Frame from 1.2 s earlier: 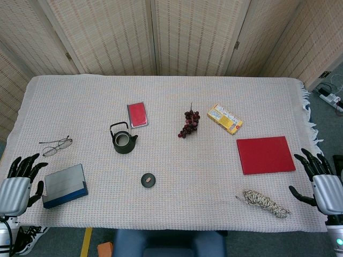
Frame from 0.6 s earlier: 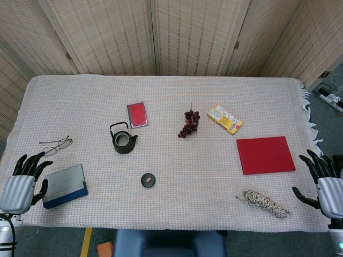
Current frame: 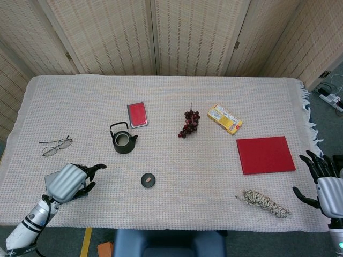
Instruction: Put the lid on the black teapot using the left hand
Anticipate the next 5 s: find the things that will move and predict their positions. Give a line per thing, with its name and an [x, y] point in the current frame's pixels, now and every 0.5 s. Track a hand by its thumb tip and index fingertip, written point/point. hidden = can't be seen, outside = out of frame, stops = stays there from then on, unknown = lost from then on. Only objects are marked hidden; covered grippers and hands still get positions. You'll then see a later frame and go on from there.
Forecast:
round black teapot lid: [148, 180] [148, 180] [148, 180] [148, 180] [148, 180] [144, 175] [133, 156] [125, 143] [123, 140] stops
left robot hand: [94, 183]/[106, 167] [122, 189]/[137, 174] [136, 188]/[153, 173] [143, 186]/[155, 174] [147, 183]/[154, 175] [144, 178]/[150, 169] [132, 159]/[139, 148] [123, 146]/[130, 135] [121, 143]/[127, 131] [117, 151]/[128, 133] [115, 156]/[125, 138]
right robot hand: [293, 187]/[300, 156] [296, 188]/[303, 157] [298, 189]/[305, 157] [300, 190]/[308, 158] [301, 190]/[309, 159] stops

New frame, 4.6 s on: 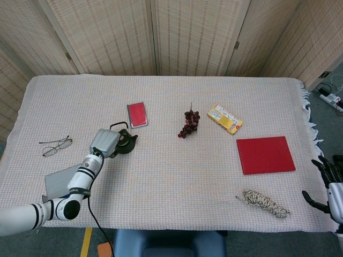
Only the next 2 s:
left robot hand: [116, 152]/[128, 134] [114, 157]/[124, 139] [109, 157]/[118, 139] [88, 156]/[94, 135] [64, 161]/[66, 135]
right robot hand: [303, 191]/[312, 160] [302, 191]/[311, 160] [303, 190]/[312, 159] [303, 190]/[311, 158] [299, 189]/[307, 155]

